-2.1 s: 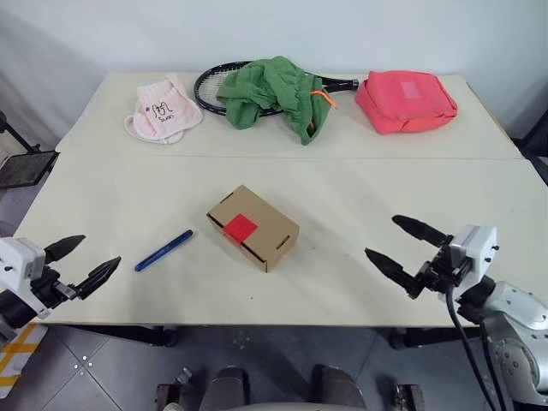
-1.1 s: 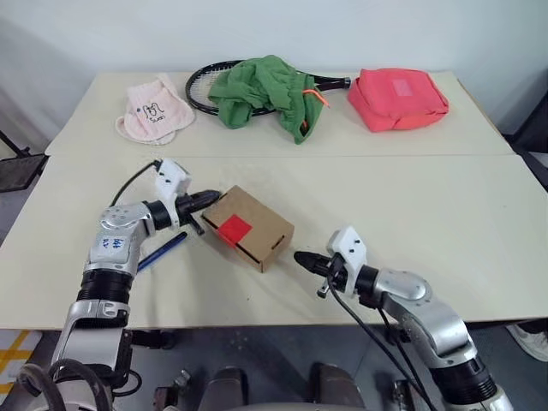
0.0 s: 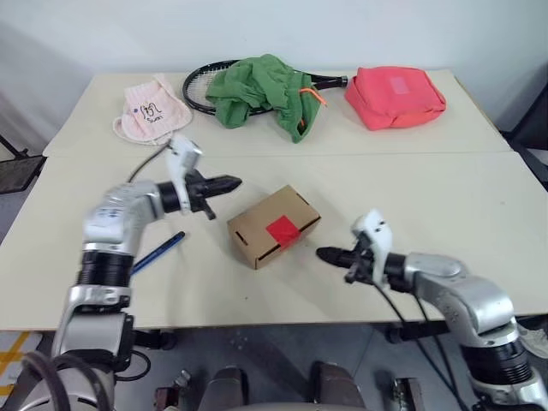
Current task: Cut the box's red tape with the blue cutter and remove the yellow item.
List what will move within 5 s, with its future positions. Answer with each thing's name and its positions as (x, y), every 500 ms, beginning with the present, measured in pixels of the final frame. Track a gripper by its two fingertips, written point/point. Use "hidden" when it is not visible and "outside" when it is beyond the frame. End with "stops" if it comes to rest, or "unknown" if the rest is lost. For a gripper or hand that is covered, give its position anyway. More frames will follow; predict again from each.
cardboard box with red tape: (274, 226) (275, 227) (281, 227) (284, 223) (284, 223) (284, 223) (284, 223) (287, 223) (294, 223) stops
blue cutter: (159, 252) (159, 252) (159, 252) (159, 252) (159, 252) (159, 252) (159, 252) (169, 255) (240, 288) (280, 303) (288, 301)
left gripper: (241, 180)/(241, 182) (248, 233)/(248, 236) (256, 246)/(257, 249) (190, 250)/(200, 257) (73, 263)/(100, 280) (107, 246)/(130, 271) (137, 251)/(153, 273) (156, 261)/(159, 267) (225, 287)/(227, 294) (264, 300)/(265, 307) (272, 298)/(273, 305)
right gripper: (317, 251)/(316, 253) (302, 230)/(301, 232) (306, 206)/(306, 209) (317, 199)/(317, 218) (326, 204)/(326, 257) (320, 212)/(316, 269) (322, 212)/(314, 268) (330, 214)/(321, 267) (360, 252)/(349, 300) (349, 280)/(342, 311) (313, 291)/(313, 295)

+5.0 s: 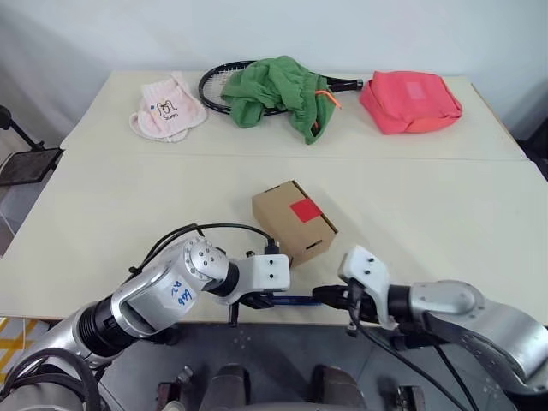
blue cutter: (288, 301) (286, 301) (288, 301) (300, 297) (311, 294) (315, 292) (317, 289) (319, 288) (319, 287) (329, 281) (345, 274)
left gripper: (272, 298)/(273, 305) (270, 298)/(271, 305) (272, 298)/(273, 305) (282, 291)/(281, 298) (292, 287)/(290, 294) (298, 286)/(295, 293) (301, 284)/(299, 291) (302, 284)/(301, 291) (303, 283)/(301, 289) (282, 254)/(280, 283) (269, 228)/(268, 256)
right gripper: (313, 291)/(313, 295) (306, 296)/(306, 299) (290, 297)/(290, 300) (317, 292)/(314, 306) (335, 282)/(322, 301) (329, 282)/(308, 299) (319, 287)/(299, 302) (302, 286)/(296, 295) (303, 283)/(301, 288) (322, 278)/(319, 283) (341, 268)/(336, 278)

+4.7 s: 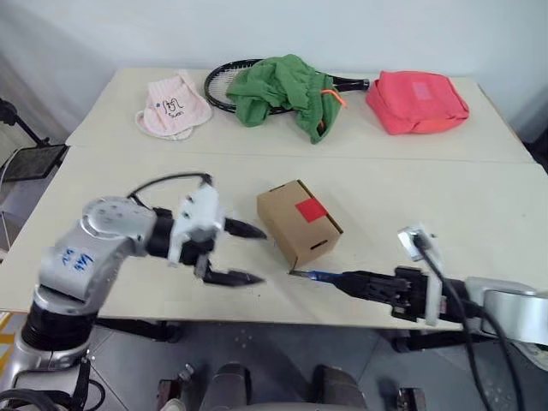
blue cutter: (336, 279) (351, 271) (337, 261) (305, 255) (296, 254) (295, 256) (294, 260) (291, 270) (294, 271) (294, 270) (319, 259)
left gripper: (267, 236)/(265, 280) (271, 222)/(270, 240) (278, 209)/(277, 231) (289, 225)/(286, 262) (292, 243)/(289, 270) (290, 251)/(288, 264) (286, 255)/(284, 263) (284, 264)/(283, 271) (288, 265)/(286, 273) (291, 265)/(289, 273) (280, 242)/(279, 263)
right gripper: (334, 277)/(331, 282) (345, 262)/(338, 275) (331, 253)/(325, 265) (299, 252)/(297, 257) (288, 252)/(286, 256) (285, 253)/(284, 258) (308, 262)/(306, 266) (355, 271)/(353, 274) (308, 277)/(305, 282) (293, 273)/(291, 278) (320, 262)/(318, 267)

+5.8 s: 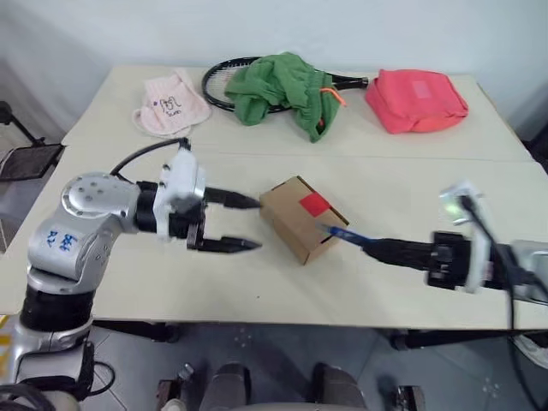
blue cutter: (360, 241) (396, 216) (354, 191) (328, 187) (326, 175) (331, 189) (335, 196) (353, 202) (372, 207) (409, 211) (443, 220)
left gripper: (261, 205)/(262, 246) (278, 196)/(279, 202) (285, 190)/(285, 193) (287, 195)/(287, 197) (290, 196)/(290, 199) (290, 196)/(290, 199) (290, 196)/(290, 199) (293, 197)/(293, 200) (296, 198)/(296, 201) (287, 195)/(287, 197) (252, 187)/(252, 190)
right gripper: (364, 243)/(361, 249) (404, 223)/(402, 229) (358, 195)/(356, 201) (328, 188)/(326, 194) (325, 177)/(323, 182) (330, 190)/(328, 196) (333, 197)/(331, 202) (355, 204)/(353, 209) (377, 211)/(375, 217) (414, 216)/(411, 222) (454, 221)/(446, 229)

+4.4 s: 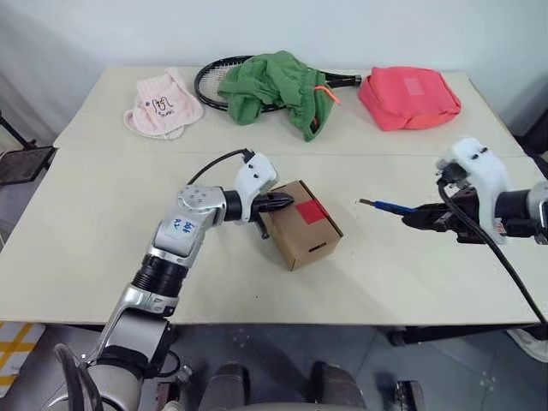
cardboard box with red tape: (300, 225) (295, 225) (295, 225) (295, 225) (291, 229) (288, 233) (287, 232) (287, 232) (287, 232) (291, 233) (297, 234)
blue cutter: (400, 211) (446, 215) (431, 239) stops
left gripper: (294, 199)/(294, 201) (259, 180)/(259, 182) (224, 218)/(224, 220) (247, 225)/(247, 228) (255, 234)/(255, 236) (255, 245)/(255, 248) (247, 240)/(247, 242) (278, 215)/(278, 218) (280, 214)/(280, 216) (284, 216)/(284, 218) (289, 219)/(289, 221)
right gripper: (405, 215)/(402, 221) (450, 221)/(446, 226) (474, 221)/(446, 243) (370, 215)/(366, 223) (339, 236)/(338, 241) (324, 252)/(324, 256) (344, 240)/(342, 248) (316, 222)/(316, 224) (309, 223)/(309, 226) (316, 227)/(316, 229) (330, 235)/(331, 238)

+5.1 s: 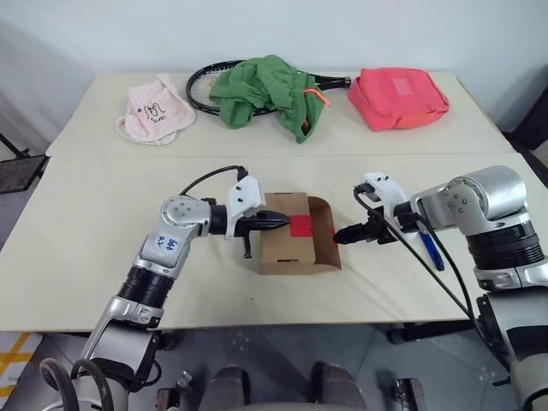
cardboard box with red tape: (298, 234) (298, 234) (297, 234) (297, 234) (296, 234) (313, 222) (335, 207) (349, 197) (342, 200) (336, 202) (328, 206)
left gripper: (290, 219)/(290, 222) (290, 219)/(290, 222) (288, 219)/(288, 222) (287, 220)/(287, 222) (287, 220)/(287, 223) (294, 219)/(294, 221) (302, 217)/(302, 220) (307, 218)/(307, 220) (297, 218)/(297, 221) (288, 218)/(288, 221) (274, 187)/(274, 190)
right gripper: (333, 236)/(334, 240) (341, 228)/(342, 230) (336, 232)/(336, 235) (324, 238)/(324, 241) (312, 243)/(312, 247) (329, 227)/(329, 231) (350, 207)/(351, 211) (366, 192)/(366, 195) (361, 190)/(362, 193) (356, 188)/(358, 192) (352, 193)/(354, 196)

